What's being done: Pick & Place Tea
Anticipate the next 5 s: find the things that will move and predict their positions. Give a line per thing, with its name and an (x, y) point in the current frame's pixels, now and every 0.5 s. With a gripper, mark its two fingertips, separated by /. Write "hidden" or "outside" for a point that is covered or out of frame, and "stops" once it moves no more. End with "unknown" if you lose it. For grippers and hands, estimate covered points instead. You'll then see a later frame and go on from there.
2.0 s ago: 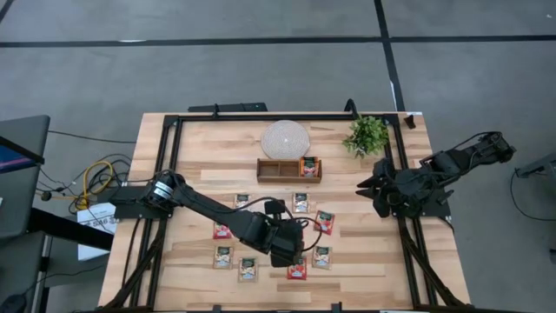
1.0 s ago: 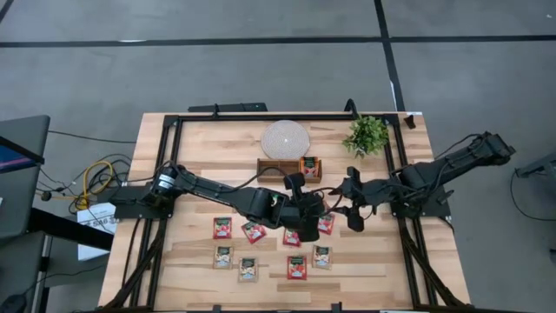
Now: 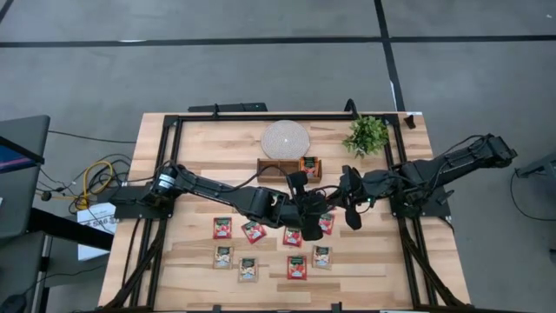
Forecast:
orange tea packet: (330, 204) (330, 204) (316, 183) (310, 163) stops
robot's left gripper: (323, 197)/(323, 197) (323, 196)/(324, 199) (282, 184)/(285, 194) (253, 193)/(259, 201) (232, 204)/(239, 212) (226, 209)/(234, 218) stops
robot's right gripper: (323, 203)/(323, 202) (323, 202)/(323, 202) (319, 181)/(319, 181) (310, 163)/(310, 163) (307, 163)/(307, 163) (311, 159)/(311, 159) (320, 161)/(320, 161) (315, 160)/(315, 160) stops

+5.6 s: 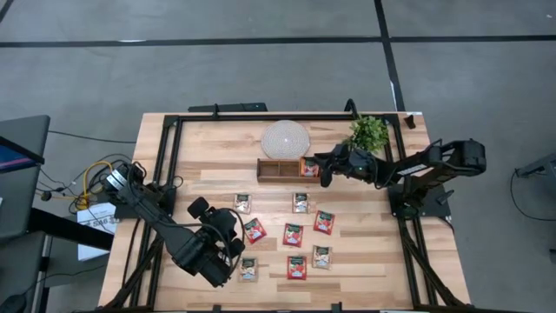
robot's left gripper: (226, 208)/(234, 217) (226, 208)/(234, 217) (227, 208)/(234, 217) (227, 208)/(234, 217) (227, 208)/(235, 216) (227, 208)/(235, 216) (227, 209)/(234, 217) (229, 209)/(236, 218) (231, 212)/(238, 220) (237, 219)/(244, 228) (238, 221)/(245, 230)
robot's right gripper: (311, 158)/(313, 155) (306, 157)/(306, 156) (309, 158)/(309, 158) (309, 159)/(309, 159) (309, 161)/(309, 161) (306, 158)/(306, 158) (299, 159)/(299, 159) (305, 154)/(305, 154) (328, 200)/(328, 200) (335, 212)/(335, 212) (328, 214)/(328, 214)

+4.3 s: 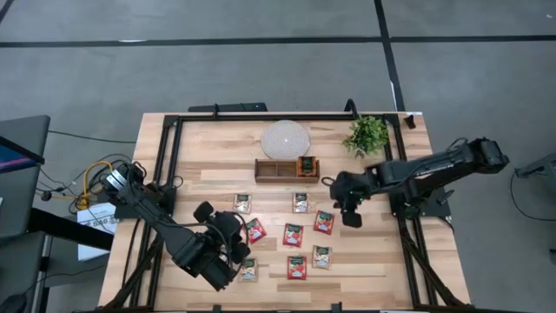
red tea packet: (324, 223) (324, 223) (324, 223) (324, 222) (324, 221) (326, 217) (327, 214) (307, 185) (297, 172) (293, 170) (292, 168)
robot's right gripper: (334, 208)/(334, 208) (326, 214)/(326, 214) (330, 214)/(330, 213) (328, 217)/(328, 211) (328, 216)/(329, 210) (328, 211)/(328, 211) (328, 207)/(328, 207) (302, 177)/(302, 177) (290, 166)/(290, 166) stops

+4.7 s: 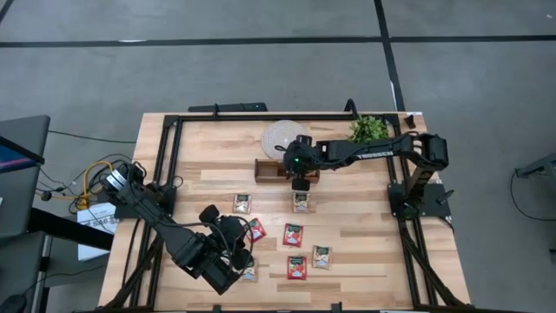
robot's left gripper: (240, 221)/(247, 230) (244, 200)/(252, 208) (241, 180)/(249, 187) (230, 170)/(237, 177) (247, 171)/(252, 179) (239, 165)/(244, 173) (234, 172)/(238, 180) (235, 177)/(238, 185) stops

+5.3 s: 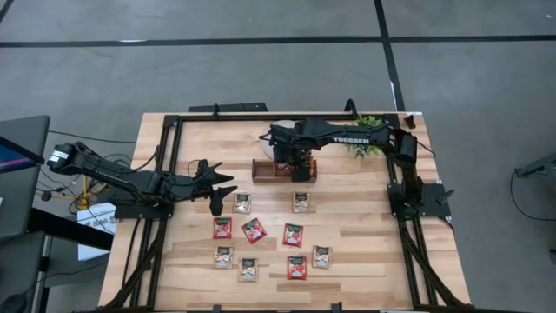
robot's right gripper: (292, 163)/(292, 163) (292, 161)/(292, 161) (292, 161)/(292, 161) (292, 161)/(292, 160) (288, 163)/(287, 157) (283, 166)/(281, 161) stops

